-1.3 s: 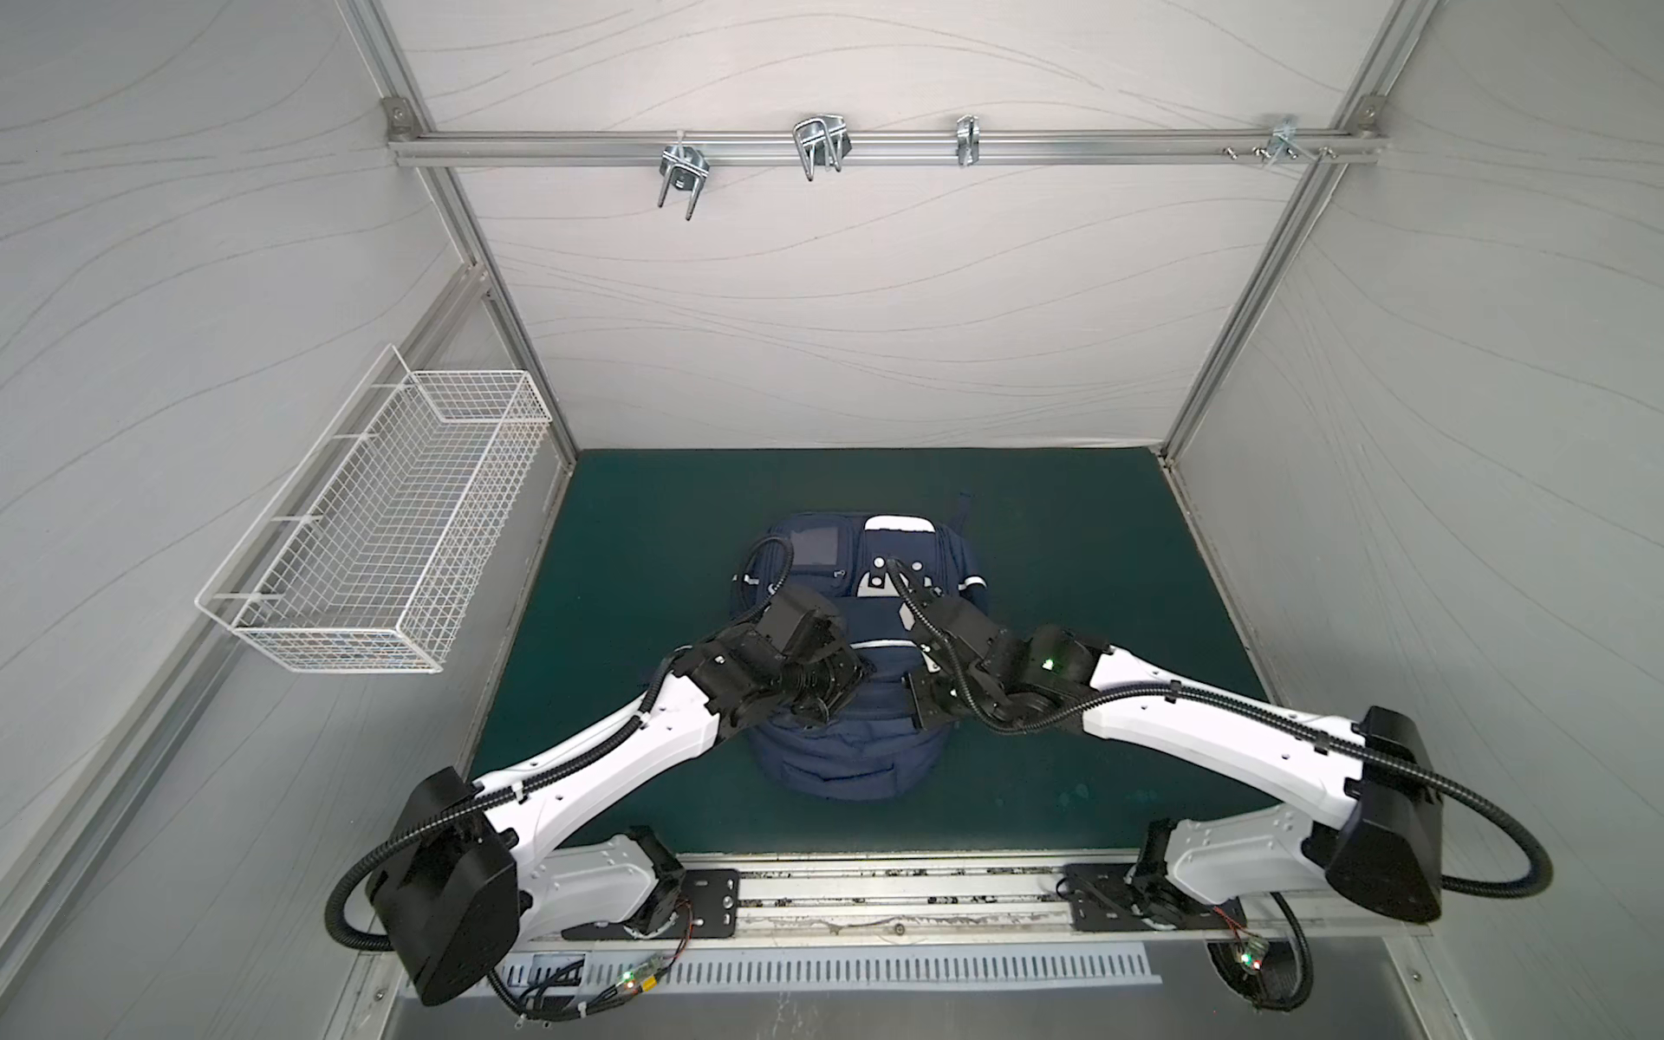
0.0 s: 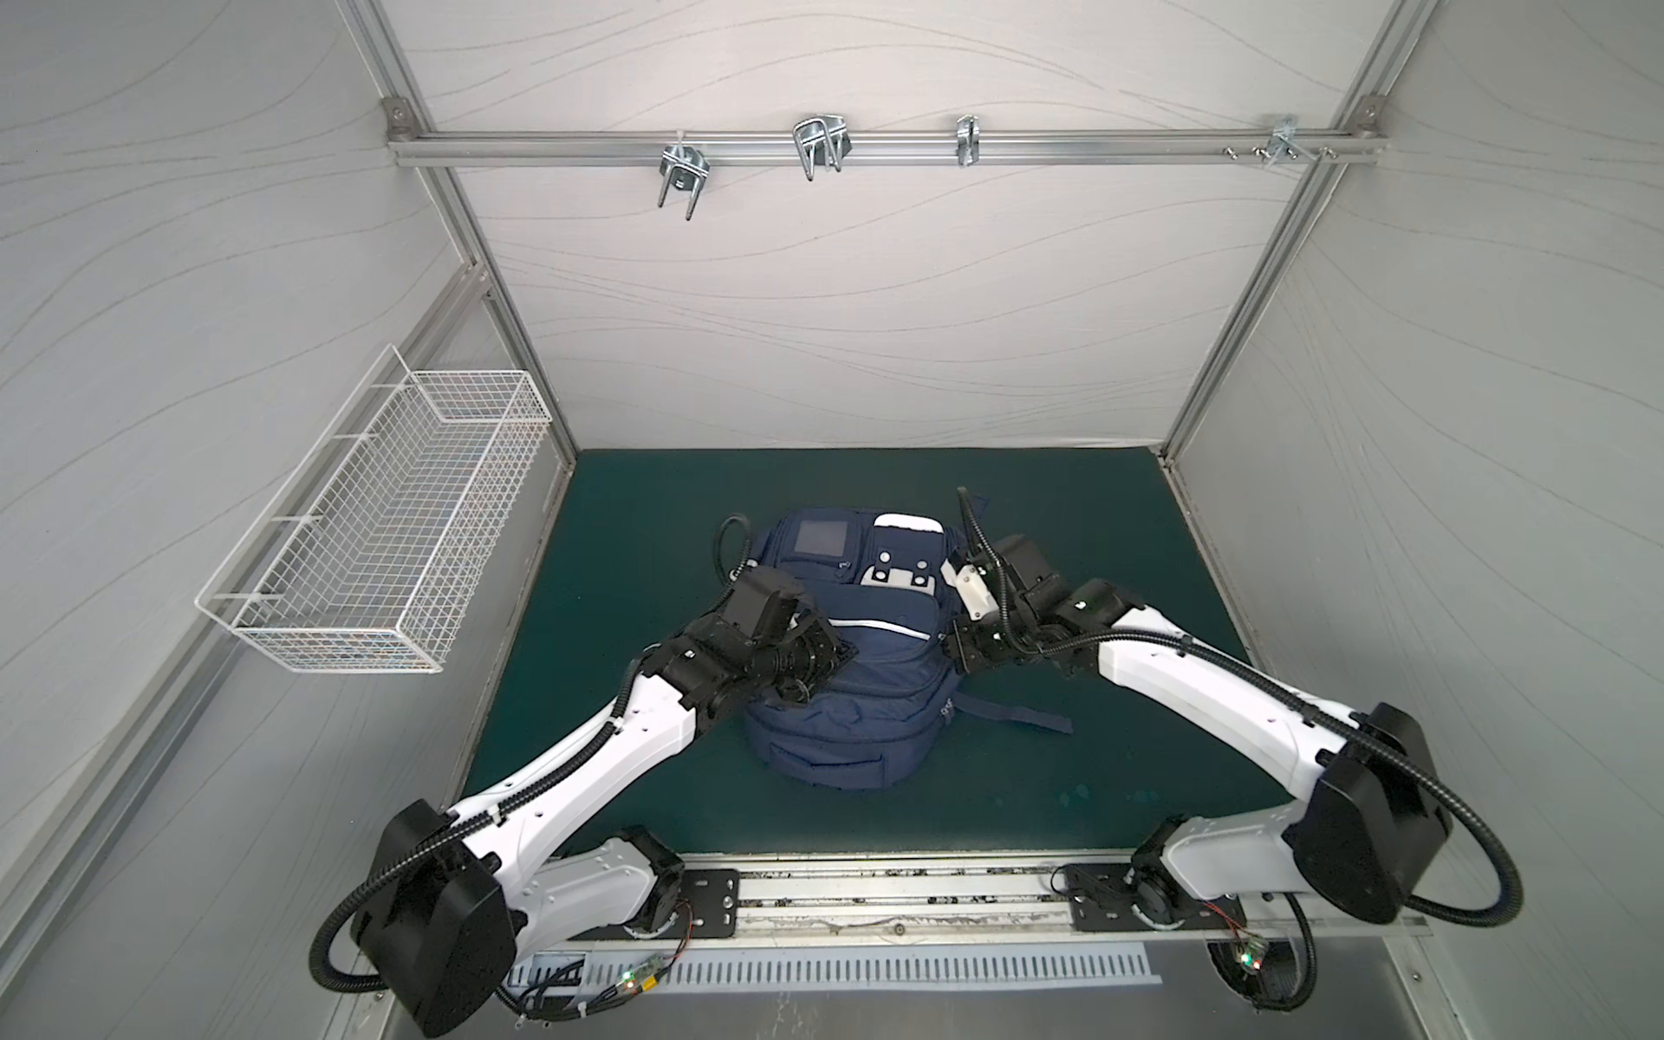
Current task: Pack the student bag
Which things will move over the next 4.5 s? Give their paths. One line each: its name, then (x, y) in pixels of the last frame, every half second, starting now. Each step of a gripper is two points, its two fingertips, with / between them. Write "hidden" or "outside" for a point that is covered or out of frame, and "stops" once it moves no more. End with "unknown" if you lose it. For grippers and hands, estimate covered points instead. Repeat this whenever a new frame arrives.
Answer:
navy blue backpack: (853, 647) (862, 635) (870, 624) stops
left gripper: (832, 681)/(814, 697) (841, 680)/(823, 697) (856, 677)/(838, 695) (882, 660)/(865, 678) (886, 619)/(876, 637) (767, 582)/(779, 600) (674, 614)/(704, 622) (680, 609)/(714, 619) stops
right gripper: (957, 668)/(949, 653) (978, 700)/(970, 680) (998, 725)/(991, 702) (1011, 720)/(1005, 695) (1031, 690)/(1025, 661) (1081, 674)/(1088, 648) (1099, 637)/(1121, 626) (1066, 622)/(1094, 609) (1055, 615)/(1083, 602) (1050, 611)/(1079, 598)

